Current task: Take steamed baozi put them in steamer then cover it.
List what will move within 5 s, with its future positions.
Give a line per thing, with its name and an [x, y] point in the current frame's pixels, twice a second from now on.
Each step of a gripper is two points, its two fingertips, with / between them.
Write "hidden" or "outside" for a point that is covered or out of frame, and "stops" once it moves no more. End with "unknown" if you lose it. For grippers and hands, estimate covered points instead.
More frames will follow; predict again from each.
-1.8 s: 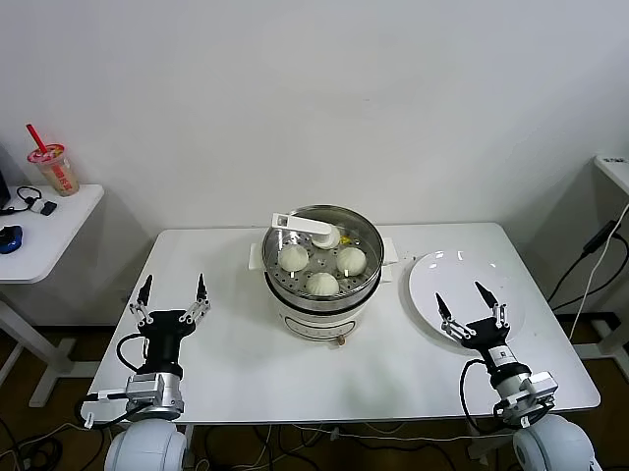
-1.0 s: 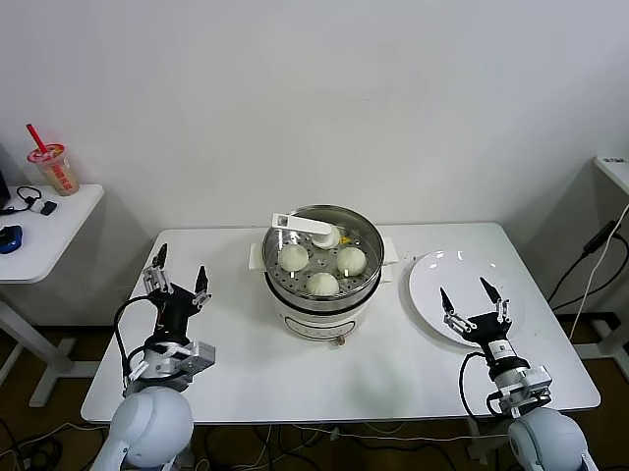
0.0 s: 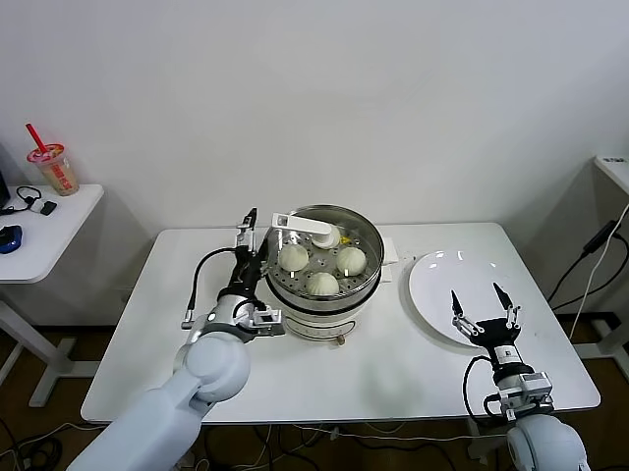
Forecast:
glass lid with white handle: [323, 251] [323, 251] [324, 251] [325, 249] [326, 247] [307, 244] [260, 244] [209, 255] [180, 276] [171, 291] [174, 303]
left gripper: [255, 208]/[266, 238] [272, 201]/[279, 234] [286, 196]/[290, 230] [289, 198]/[289, 225] [291, 199]/[289, 221] [270, 194]/[266, 213] [219, 192]/[216, 210] [167, 204]/[164, 221] [144, 225]/[140, 243] [137, 244]/[132, 261] [142, 261]/[137, 277]
right gripper: [452, 289]/[494, 283] [459, 293]/[501, 286] [464, 295]/[507, 288] [462, 294]/[504, 288] [460, 293]/[501, 287] [458, 292]/[499, 286] [457, 291]/[497, 284] [456, 289]/[495, 281] stops

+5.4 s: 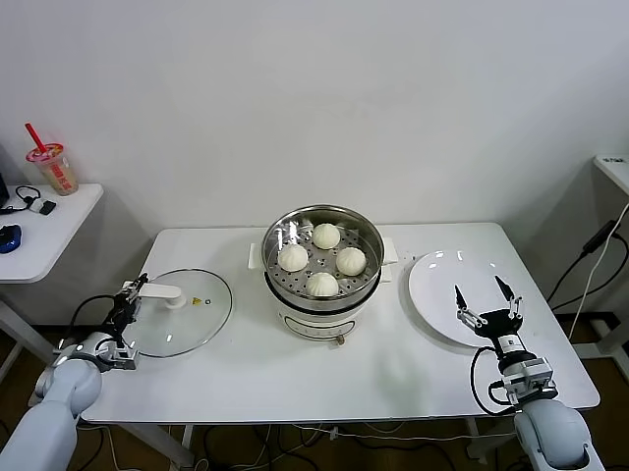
left gripper: [145, 275]/[141, 290] [149, 281]/[144, 296] [150, 284]/[146, 302] [144, 280]/[146, 311] [124, 290]/[140, 315] [104, 300]/[134, 319] [90, 302]/[135, 311] [93, 292]/[147, 289] [103, 285]/[155, 280] [106, 283]/[157, 278] [107, 278]/[158, 274]
right gripper: [455, 285]/[495, 276] [454, 284]/[494, 275] [455, 284]/[495, 274] [454, 282]/[494, 273] [450, 273]/[490, 263] [446, 264]/[485, 252] [431, 248]/[469, 232] [399, 228]/[432, 204] [371, 228]/[394, 197] [351, 242]/[361, 207] [356, 246]/[356, 212]

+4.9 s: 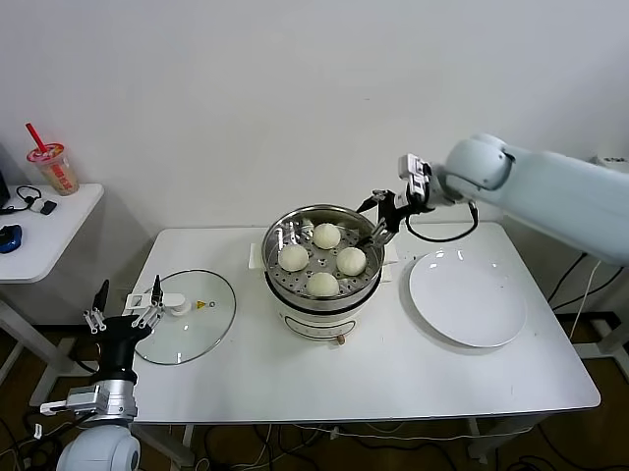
white baozi: [326, 235] [326, 235] [326, 235] [326, 235] [326, 235] [326, 235] [326, 235] [326, 235] [321, 227] [343, 210] [401, 213]
left gripper: [107, 279]/[158, 275] [107, 277]/[158, 273] [105, 274]/[156, 270] [106, 275]/[157, 272] [107, 277]/[158, 274] [108, 276]/[159, 273] [108, 276]/[159, 272] [108, 276]/[159, 272] [109, 276]/[160, 272] [116, 276]/[166, 273] [122, 276]/[173, 274]
right gripper: [356, 246]/[357, 211] [358, 246]/[354, 215] [341, 242]/[335, 213] [336, 245]/[331, 216] [331, 247]/[327, 220] [328, 252]/[326, 225] [327, 254]/[325, 227] [327, 247]/[325, 227] [324, 237]/[322, 217] [348, 221]/[346, 200] [404, 225]/[404, 202]

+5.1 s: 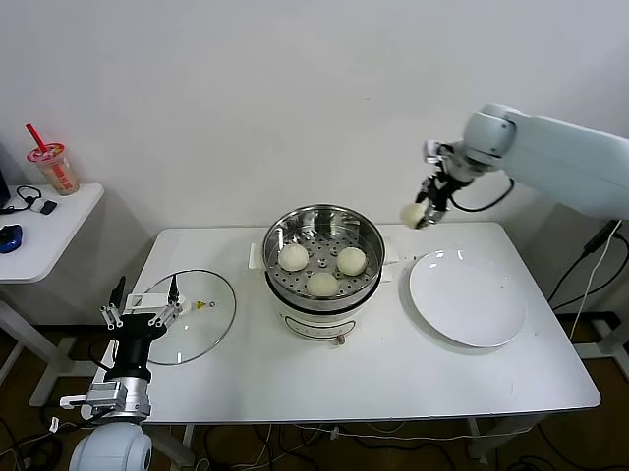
white baozi: [414, 215] [448, 244] [455, 256] [452, 260] [450, 264] [450, 266] stops
left gripper: [124, 276]/[174, 274] [126, 281]/[176, 280] [127, 286]/[178, 285] [127, 288]/[178, 287] [127, 289]/[178, 288] [128, 289]/[179, 288] [129, 289]/[180, 288] [138, 285]/[189, 284] [146, 281]/[197, 281] stops
right gripper: [417, 227]/[417, 203] [449, 256]/[452, 233] [454, 268]/[458, 244] [450, 272]/[456, 248] [449, 273]/[454, 248] [450, 270]/[454, 244] [451, 267]/[454, 239] [419, 246]/[419, 214] [370, 229]/[368, 196] [323, 244]/[321, 213] [303, 258]/[301, 228]

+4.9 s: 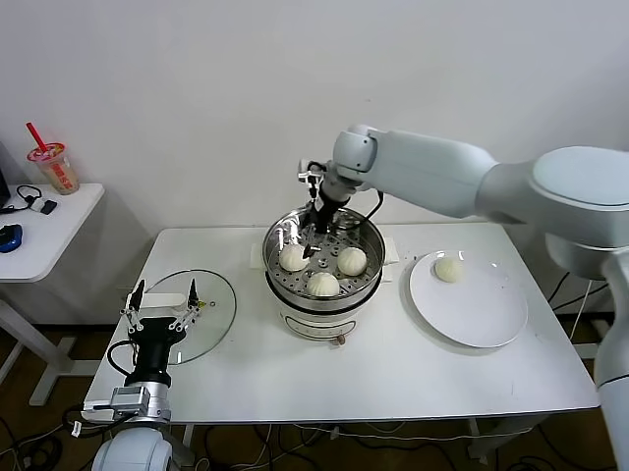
white baozi: [293, 257] [293, 257] [293, 257] [293, 257] [293, 256] [298, 245] [338, 239] [399, 241] [447, 248] [441, 271] [436, 295]
left gripper: [143, 279]/[194, 279] [145, 280]/[195, 280] [146, 281]/[196, 281] [148, 282]/[197, 281] [150, 282]/[199, 281] [152, 283]/[200, 282] [155, 282]/[205, 283] [160, 282]/[210, 283] [164, 282]/[214, 284] stops
right gripper: [304, 257]/[302, 227] [301, 263]/[299, 233] [299, 269]/[297, 240] [296, 273]/[295, 246] [295, 269]/[295, 246] [301, 257]/[301, 234] [341, 252]/[341, 227] [402, 254]/[403, 229] [449, 261]/[451, 234] [443, 284]/[445, 258] [437, 306]/[439, 281]

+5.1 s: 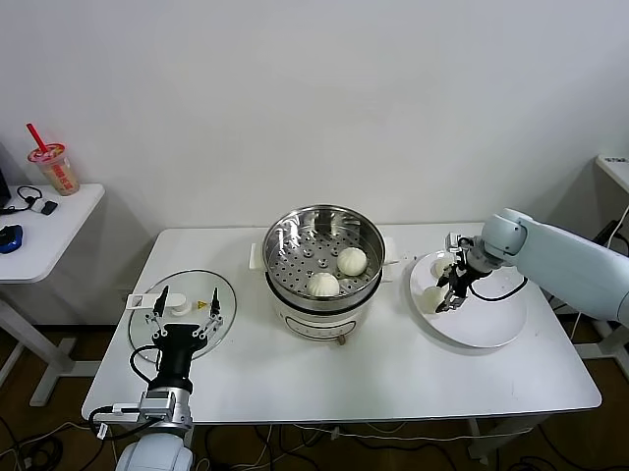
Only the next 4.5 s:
right gripper: [436, 311]/[438, 286] [436, 314]/[437, 286] [437, 295]/[437, 265] [430, 262]/[426, 229] [379, 248]/[371, 212] [348, 258]/[335, 225] [345, 266]/[321, 239] [342, 270]/[308, 252] [343, 275]/[305, 265] [344, 279]/[305, 272]

